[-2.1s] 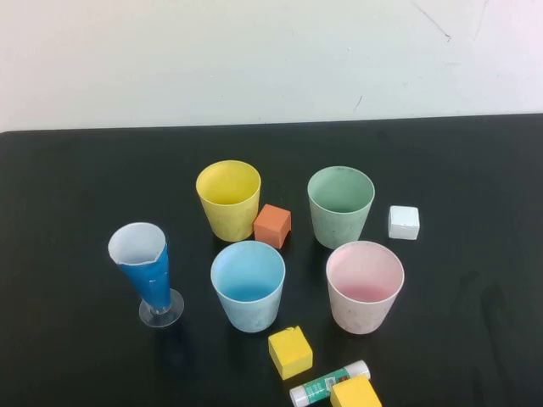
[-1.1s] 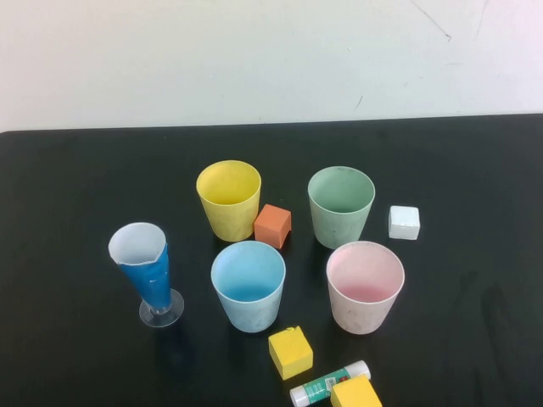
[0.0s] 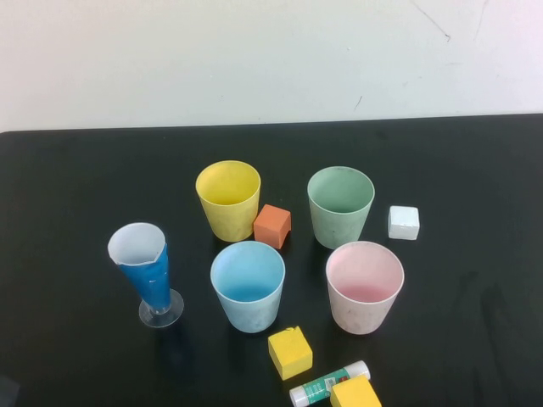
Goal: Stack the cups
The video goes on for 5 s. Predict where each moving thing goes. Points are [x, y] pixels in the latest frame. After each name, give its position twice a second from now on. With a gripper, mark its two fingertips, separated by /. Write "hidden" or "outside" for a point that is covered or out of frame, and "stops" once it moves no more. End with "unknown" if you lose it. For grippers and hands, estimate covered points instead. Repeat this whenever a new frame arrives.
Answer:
yellow cup: [228, 200] [228, 200] [228, 200] [228, 200] [228, 200] [228, 200] [228, 200] [231, 162] [223, 118] [236, 189] [248, 234]
robot's left gripper: [22, 392]/[22, 392] outside outside [63, 153]/[63, 153] [129, 78]/[129, 78] [194, 131]/[232, 137] [215, 179]/[245, 182] [233, 174]/[234, 174] [212, 88]/[213, 88] [252, 204]/[254, 205] [232, 202]/[233, 203]

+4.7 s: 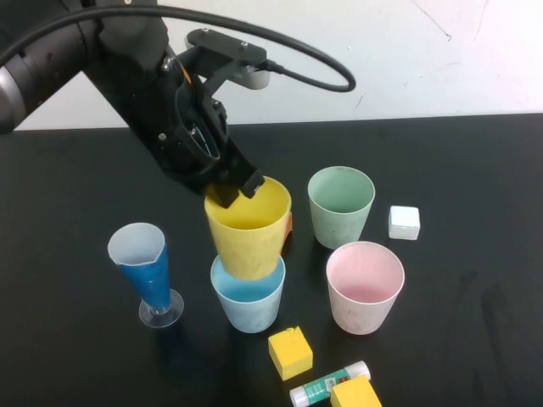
yellow cup: [248, 227] [248, 240] [246, 261] [244, 272] stops
green cup: [341, 206] [341, 206] [341, 206] [341, 206] [341, 206] [341, 206] [341, 206] [341, 206] [341, 206] [368, 220] [395, 234]
robot's left gripper: [239, 202]/[240, 203] [242, 216]/[244, 217] [238, 216]/[251, 223] [193, 132]/[194, 132] [99, 299]/[99, 300] outside outside outside outside outside outside
robot's right gripper: outside outside outside outside outside outside [429, 177]/[429, 177] [373, 180]/[375, 176] [348, 187]/[371, 162] [355, 192]/[358, 189] [379, 104]/[381, 102]

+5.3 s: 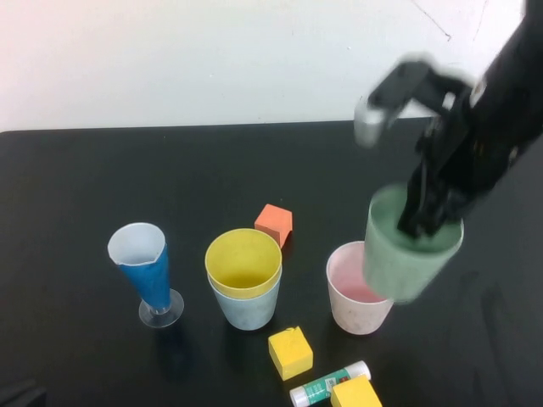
green cup: [411, 242] [393, 250] [366, 278] [373, 262] [364, 216] [287, 214] [266, 208] [265, 224] [243, 251] stops
pink cup: [365, 287] [365, 287] [364, 290] [368, 275] [351, 229] [272, 228] [252, 219] [257, 235] [244, 262] stops
robot's left gripper: outside [41, 401]/[42, 402] [42, 401]/[42, 402] [42, 401]/[42, 402] [42, 401]/[42, 402] outside outside outside outside outside outside
robot's right gripper: [407, 229]/[409, 227] [389, 231]/[390, 228] [372, 257]/[384, 238] [369, 288]/[377, 276] [345, 194]/[348, 189] [257, 231]/[258, 224] [245, 207]/[246, 200] [247, 225]/[249, 211] [266, 201]/[269, 183] [314, 176]/[314, 176] [442, 217]/[443, 217]

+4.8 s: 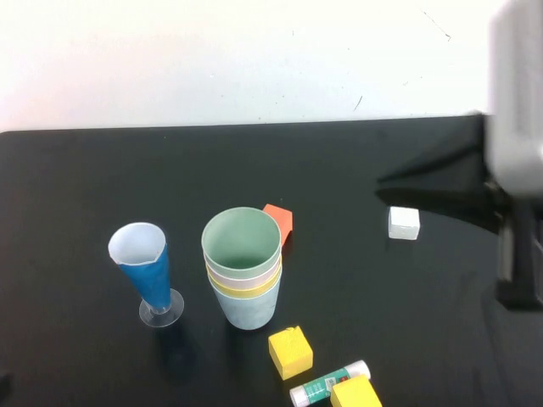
robot's left gripper: [7, 389]/[7, 389] outside outside outside outside outside outside outside outside outside outside
robot's right gripper: [380, 192]/[380, 192] [498, 264]/[498, 264] [509, 252]/[509, 251] [517, 266]/[518, 266] outside outside outside outside stops

